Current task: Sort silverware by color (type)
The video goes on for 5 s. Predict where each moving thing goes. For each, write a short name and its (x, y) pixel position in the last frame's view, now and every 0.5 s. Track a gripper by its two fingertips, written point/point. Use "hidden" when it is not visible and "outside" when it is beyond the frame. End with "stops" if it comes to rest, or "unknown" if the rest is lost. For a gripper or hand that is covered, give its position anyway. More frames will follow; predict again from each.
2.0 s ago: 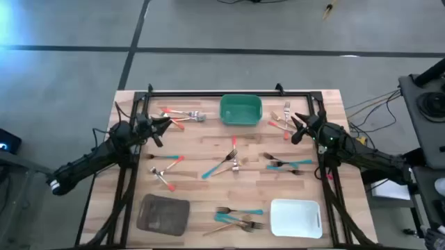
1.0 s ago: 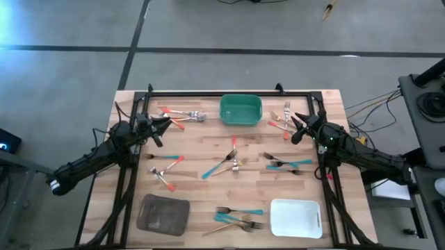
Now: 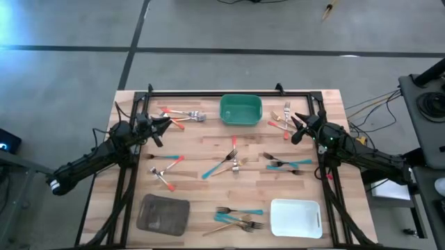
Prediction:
robot's right gripper: (289, 119)/(292, 116) (289, 119)/(292, 116) (289, 119)/(292, 116) (289, 115)/(292, 113) (292, 108)/(294, 107) (302, 101)/(304, 101) (298, 98)/(300, 98) (301, 112)/(305, 113) (294, 116)/(298, 115) (291, 124)/(297, 120) (293, 129)/(297, 125)

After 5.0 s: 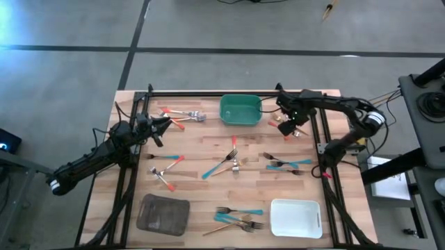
gold fork: (288, 123) (288, 123) (279, 109) (269, 96) (260, 83) (243, 101) (243, 108) (240, 109) stops
robot's right gripper: (293, 129)/(297, 125) (289, 128)/(293, 125) (290, 127)/(291, 126) (287, 116)/(287, 116) (257, 88)/(257, 88) (241, 102)/(241, 102) (243, 107)/(243, 106) (244, 107)/(245, 105) (245, 101)/(246, 97) (271, 99)/(275, 96) (284, 114)/(288, 112)

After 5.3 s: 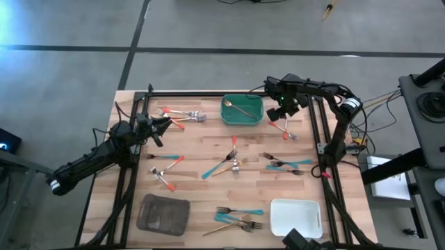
silver fork with pink handle: (286, 121) (286, 121) (286, 121) (284, 119) (282, 125) (279, 146) (277, 167) (292, 201) (299, 207) (298, 212) (296, 215)
robot's right gripper: (285, 118)/(290, 116) (283, 120)/(288, 118) (282, 124)/(287, 123) (285, 122)/(285, 122) (282, 107)/(283, 107) (273, 99)/(273, 99) (262, 145)/(262, 145) (295, 204)/(295, 204) (302, 208)/(301, 208) (303, 211)/(303, 210) (299, 217)/(299, 217)

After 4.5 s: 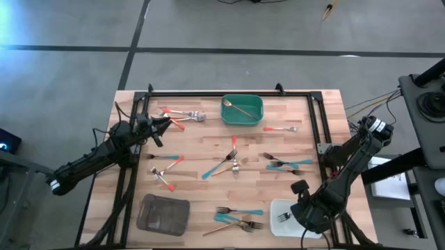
robot's right gripper: (303, 211)/(303, 210) (299, 217)/(299, 217) (298, 216)/(298, 215) (300, 218)/(296, 212) (295, 190)/(293, 185) (284, 155)/(284, 150) (284, 161)/(284, 157) (288, 165)/(287, 161) (286, 165)/(286, 162) stops

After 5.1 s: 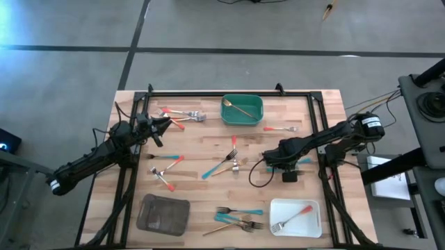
black fork with blue handle: (290, 162) (287, 165) (275, 163) (263, 157) (251, 148) (240, 132) (238, 130) (238, 130) (238, 130) (238, 130) (234, 128)
black fork with blue handle: (285, 170) (285, 172) (284, 175) (283, 178) stops
robot's left gripper: (171, 119)/(172, 121) (171, 119)/(172, 121) (171, 119)/(172, 121) (170, 116)/(171, 119) (169, 115)/(170, 117) (176, 126)/(175, 128) (194, 124)/(194, 126) (213, 132)/(213, 134) (228, 141)/(227, 145) (232, 140)/(232, 144) (233, 136)/(233, 140)
robot's right gripper: (286, 165)/(286, 164) (284, 163)/(284, 163) (267, 163)/(267, 163) (259, 156)/(259, 156) (249, 146)/(249, 146) (237, 130)/(237, 130) (236, 129)/(236, 129) (236, 129)/(236, 129) (237, 127)/(237, 127) stops

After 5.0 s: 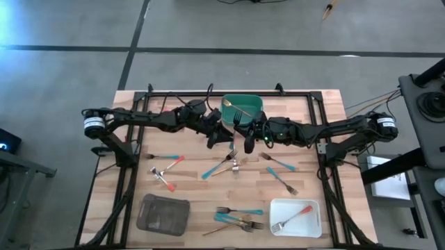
black fork with blue handle: (234, 128) (233, 126) (232, 129) (229, 133) (211, 149) (195, 167) (182, 188) (169, 209) (165, 217) stops
robot's left gripper: (233, 136)/(233, 140) (234, 136)/(234, 138) (233, 140)/(233, 140) (231, 140)/(231, 140) (216, 146)/(216, 146) (186, 182)/(186, 182) (170, 209)/(170, 209) (157, 215)/(158, 216) (153, 218)/(153, 221) (179, 210)/(179, 213) (192, 185)/(192, 188)
robot's right gripper: (233, 127)/(233, 127) (232, 124)/(232, 124) (232, 125)/(232, 125) (233, 129)/(235, 127) (253, 135)/(256, 132) (259, 138)/(261, 136) (257, 147)/(258, 144) (257, 147)/(258, 144) (257, 144)/(259, 140) (277, 153)/(279, 150) (278, 161)/(279, 158)

